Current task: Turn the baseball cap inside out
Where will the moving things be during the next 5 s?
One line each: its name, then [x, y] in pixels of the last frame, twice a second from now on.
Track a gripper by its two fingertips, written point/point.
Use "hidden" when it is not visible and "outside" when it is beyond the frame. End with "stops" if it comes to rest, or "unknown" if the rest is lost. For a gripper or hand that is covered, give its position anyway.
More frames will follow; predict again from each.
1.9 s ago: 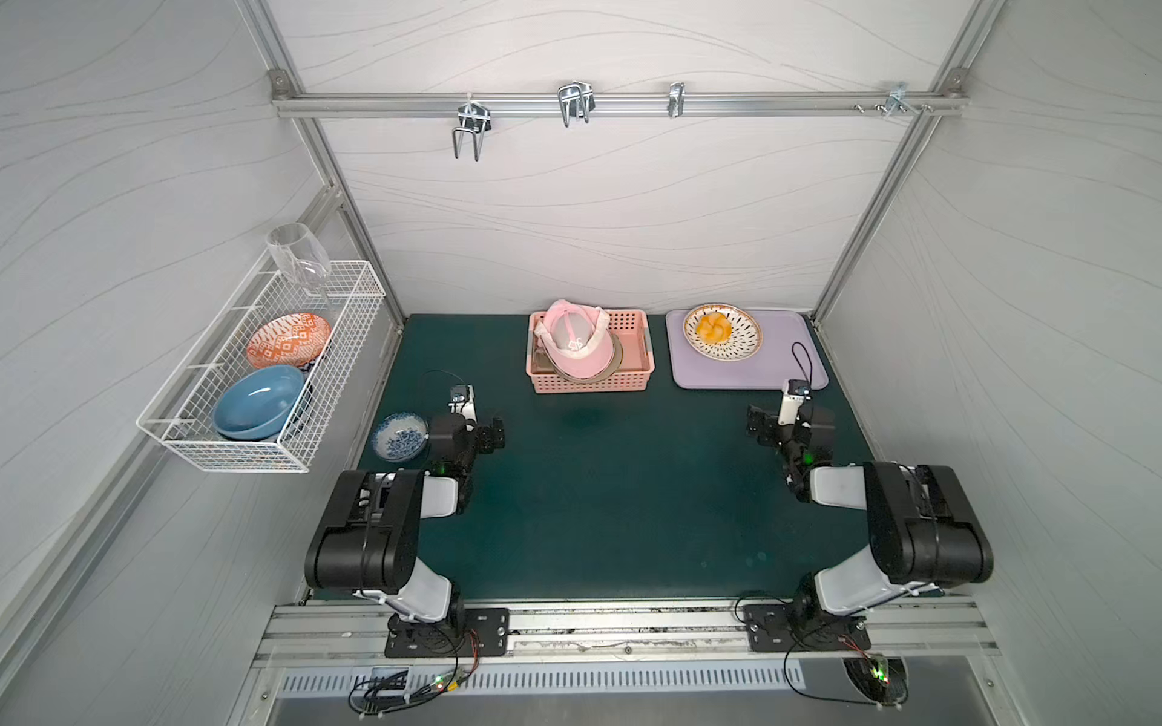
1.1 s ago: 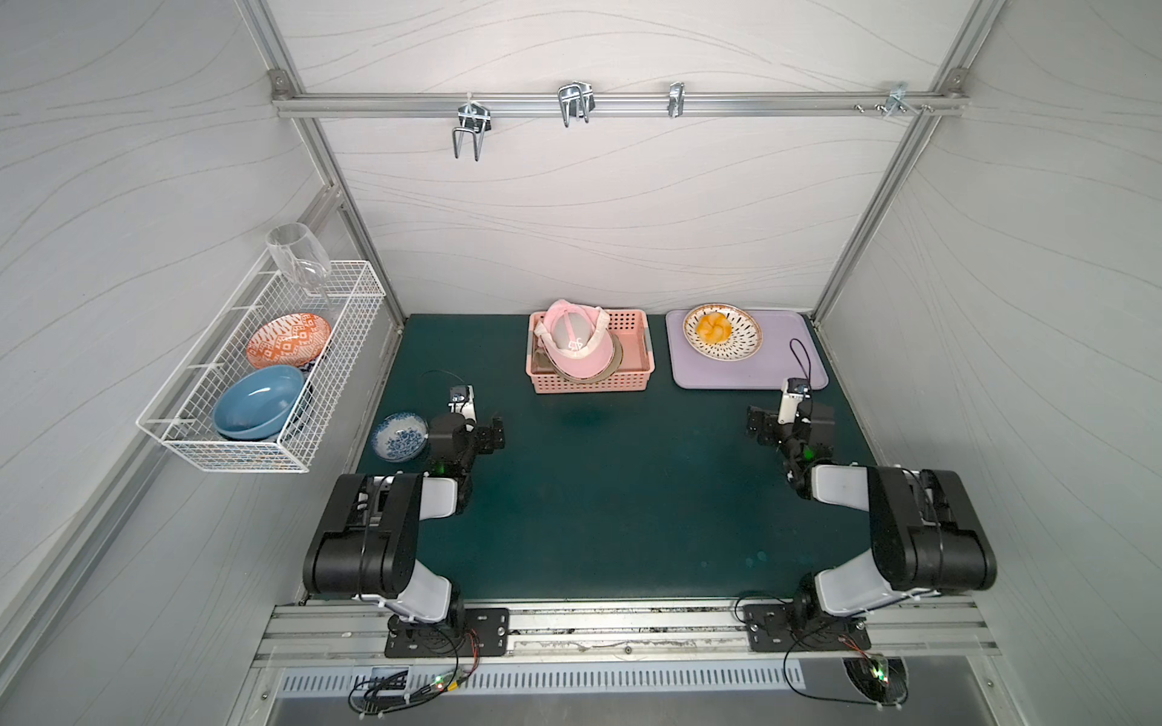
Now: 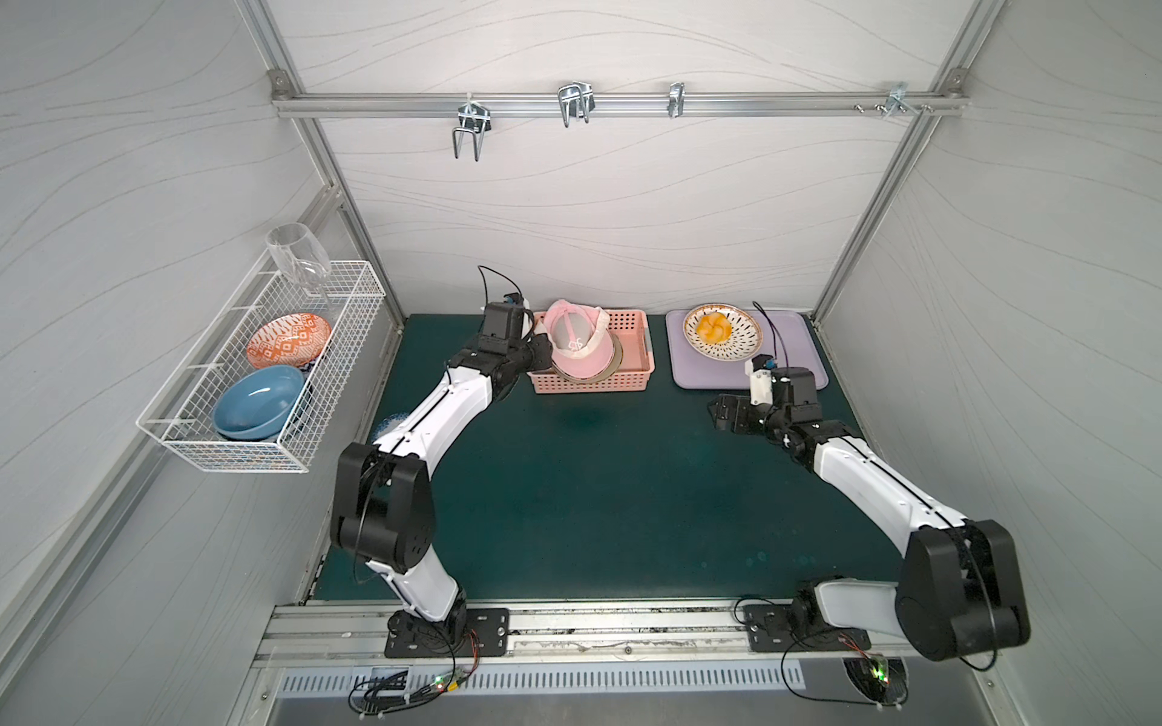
pink baseball cap: [576, 339] [577, 339] [584, 338] [607, 352] [641, 376] [644, 394] [639, 411] [639, 425] [643, 436] [645, 451] [645, 466]
left gripper: [548, 339]/[550, 365] [559, 352]/[561, 363] [562, 348]/[564, 359] [577, 359]/[578, 368] [602, 379]/[600, 387] [604, 393]/[603, 399] [602, 405]/[600, 411] [604, 418]/[601, 423] [608, 431]/[605, 435] [614, 439]/[611, 443] [621, 445]/[617, 448]
right gripper: [710, 403]/[714, 427] [714, 403]/[715, 425] [715, 403]/[717, 426] [706, 406]/[711, 428] [690, 411]/[701, 431] [678, 415]/[684, 437] [667, 419]/[665, 444] [664, 426]/[662, 445] [667, 434]/[669, 444] [667, 443]/[670, 448] [665, 452]/[668, 457]

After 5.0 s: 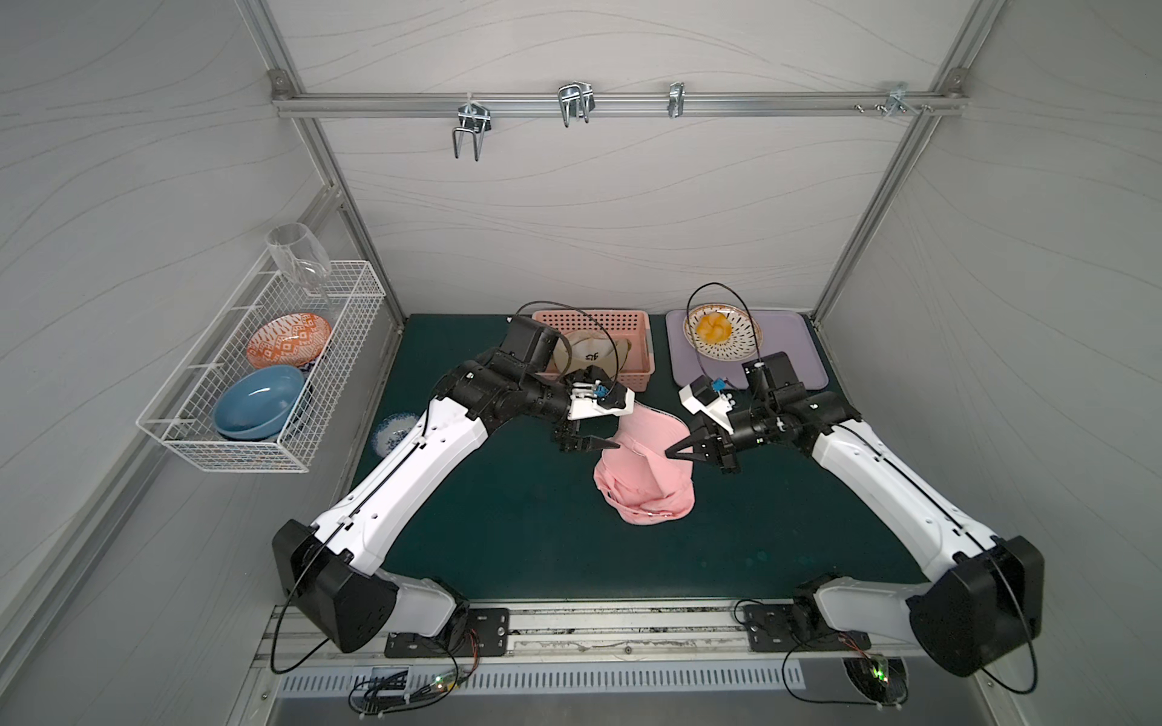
pink baseball cap: [645, 466] [643, 470] [642, 474] [646, 474] [653, 474] [635, 465] [621, 463] stops
left gripper: [621, 445]/[617, 448] [625, 443]/[621, 446] [629, 440]/[626, 443] [635, 433]/[631, 437] [638, 433]/[634, 437] [626, 419]/[622, 425] [600, 421]/[596, 429] [591, 433]/[587, 441] [589, 437]/[585, 446] [583, 437]/[580, 446] [575, 432]/[571, 440]
right gripper: [665, 452]/[668, 457] [662, 456]/[666, 461] [661, 459]/[665, 465] [662, 459]/[666, 466] [664, 456]/[667, 463] [673, 441]/[683, 457] [652, 448]/[664, 466] [633, 460]/[641, 474] [634, 464]/[640, 477] [645, 457]/[651, 468] [658, 444]/[662, 452]

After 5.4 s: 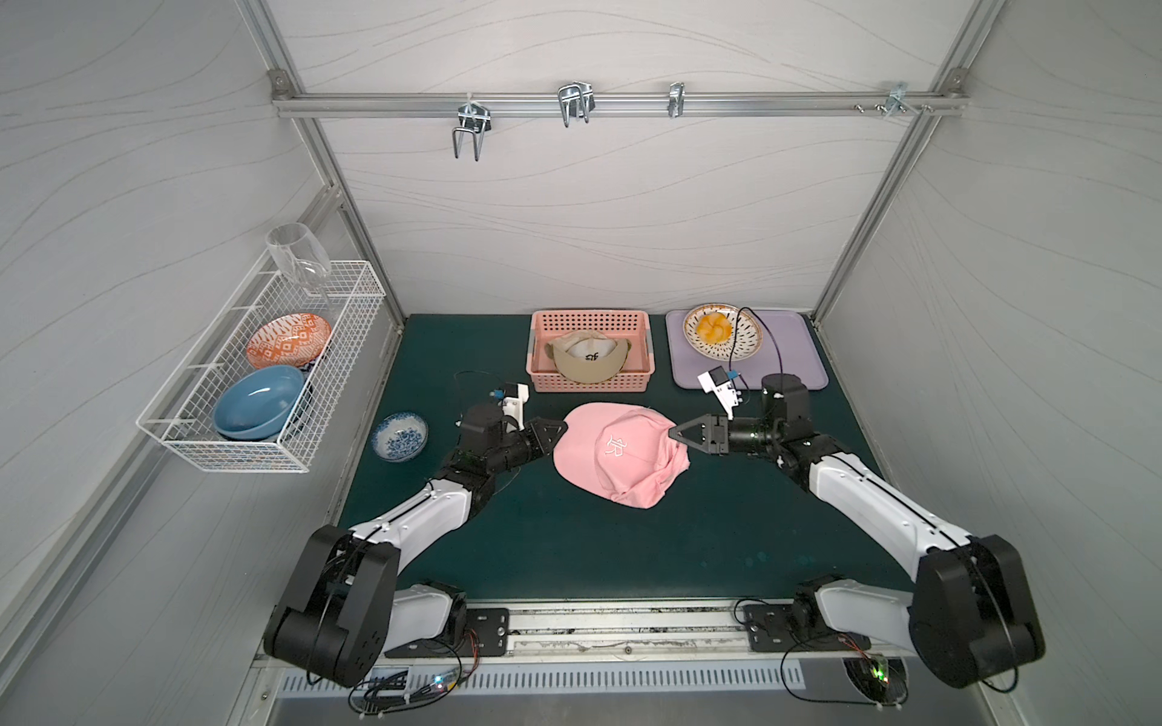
pink baseball cap: [621, 454] [616, 460] [610, 466] [605, 472] [606, 474] [608, 476] [625, 476] [609, 467] [594, 459] [584, 455] [582, 457]
left gripper: [566, 425]/[563, 432] [562, 430]/[559, 437] [558, 434]/[554, 443] [554, 439]/[550, 448] [556, 441]/[552, 450] [557, 443]/[554, 452] [568, 441]/[565, 448] [552, 441]/[549, 449] [535, 441]/[533, 450] stops
right gripper: [668, 430]/[672, 437] [654, 444]/[660, 455] [639, 458]/[648, 473] [625, 472]/[635, 490] [633, 471]/[642, 487] [641, 470]/[648, 485] [661, 457]/[666, 465] [636, 455]/[640, 473] [611, 452]/[613, 481] [588, 452]/[593, 485] [570, 457]/[581, 481]

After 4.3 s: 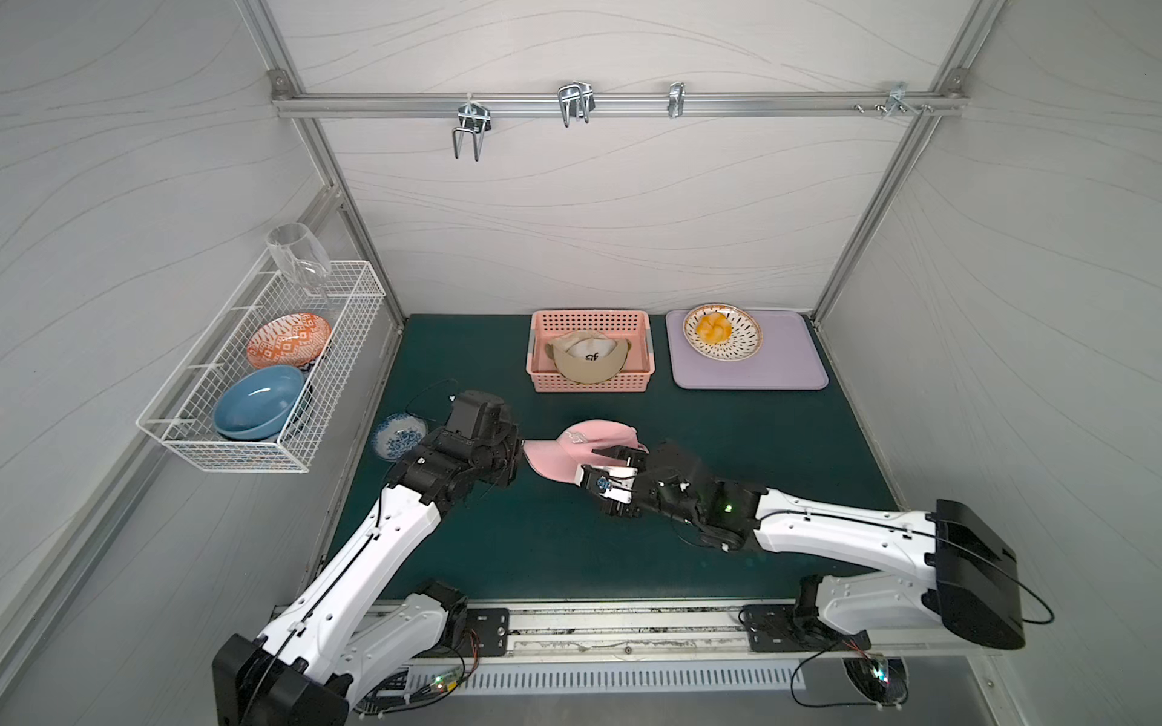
pink baseball cap: [585, 454] [583, 456] [581, 459] [597, 458] [617, 457] [637, 456] [629, 443] [623, 434] [621, 428] [615, 417] [613, 410]
left gripper: [525, 441]/[523, 450] [527, 437]/[525, 447] [530, 433]/[526, 444] [553, 424]/[550, 434] [581, 414]/[579, 422] [610, 405]/[608, 410] [603, 399]/[600, 404] [597, 395]/[593, 401] [592, 390]/[589, 397] [587, 382]/[583, 389] [583, 378]/[580, 385]
right gripper: [596, 450]/[597, 486] [577, 455]/[586, 482] [559, 460]/[574, 478] [582, 450]/[595, 463] [614, 435]/[623, 445] [646, 421]/[652, 427] [655, 427]/[660, 433] [665, 428]/[669, 434] [663, 425]/[668, 435] [665, 431]/[679, 449] [656, 435]/[674, 459]

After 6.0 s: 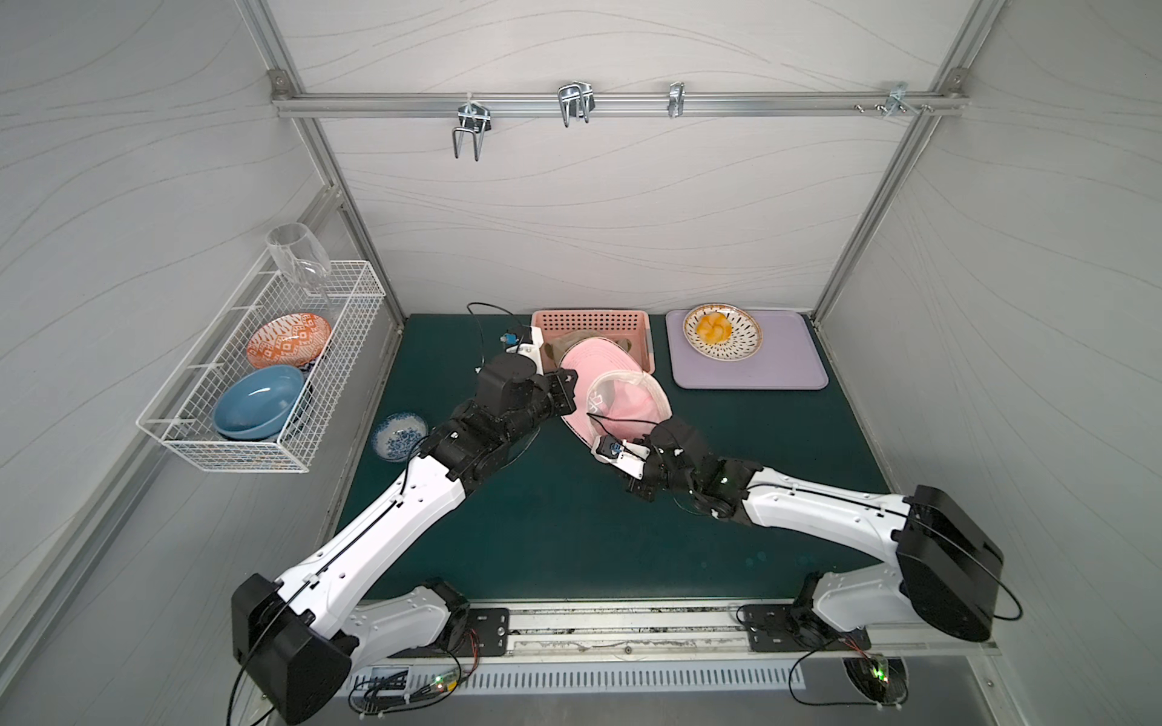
pink baseball cap: [616, 397] [622, 404] [625, 409] [625, 408] [627, 413] [627, 420] [623, 423] [619, 416] [619, 419] [627, 422] [635, 417]
left gripper: [577, 374]/[576, 381] [592, 367]/[588, 375] [597, 370]/[596, 377] [598, 369]/[596, 376] [602, 371]/[601, 378] [604, 374]/[602, 381] [601, 375]/[599, 382] [596, 374]/[594, 379] [596, 374]/[594, 381] [600, 374]/[598, 381] [608, 369]/[606, 376]
right gripper: [614, 446]/[626, 477] [627, 453]/[635, 481] [620, 457]/[628, 481] [620, 455]/[628, 481] [628, 460]/[633, 477] [625, 457]/[634, 468] [631, 451]/[639, 463] [643, 448]/[648, 463] [650, 430]/[657, 450] [642, 420]/[650, 433] [624, 422]/[634, 440]

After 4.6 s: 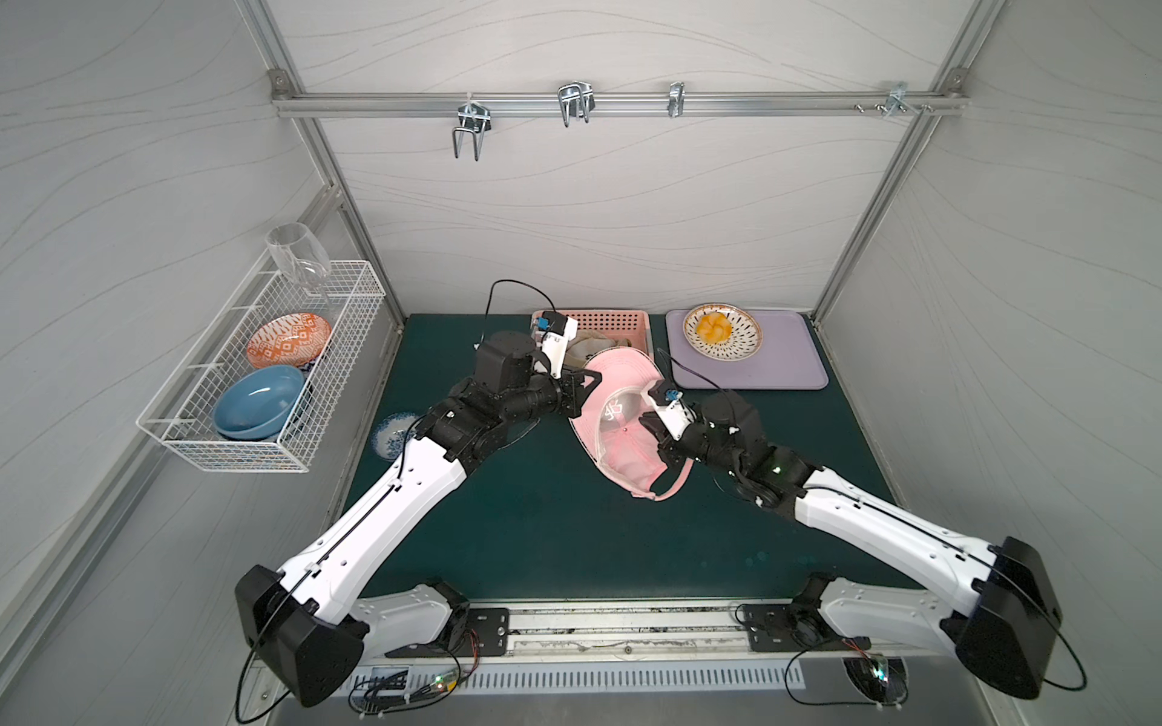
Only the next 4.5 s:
pink baseball cap: [628, 423] [636, 415] [634, 409] [635, 417] [645, 415] [634, 413] [619, 412] [616, 389] [617, 366] [618, 356]
right gripper: [641, 417]/[648, 430] [622, 424]/[632, 444] [622, 417]/[635, 450] [620, 413]/[634, 450] [626, 417]/[636, 446] [645, 404]/[660, 433] [666, 388]/[688, 419] [671, 372]/[679, 398] [666, 360]/[670, 392] [660, 364]/[661, 393]

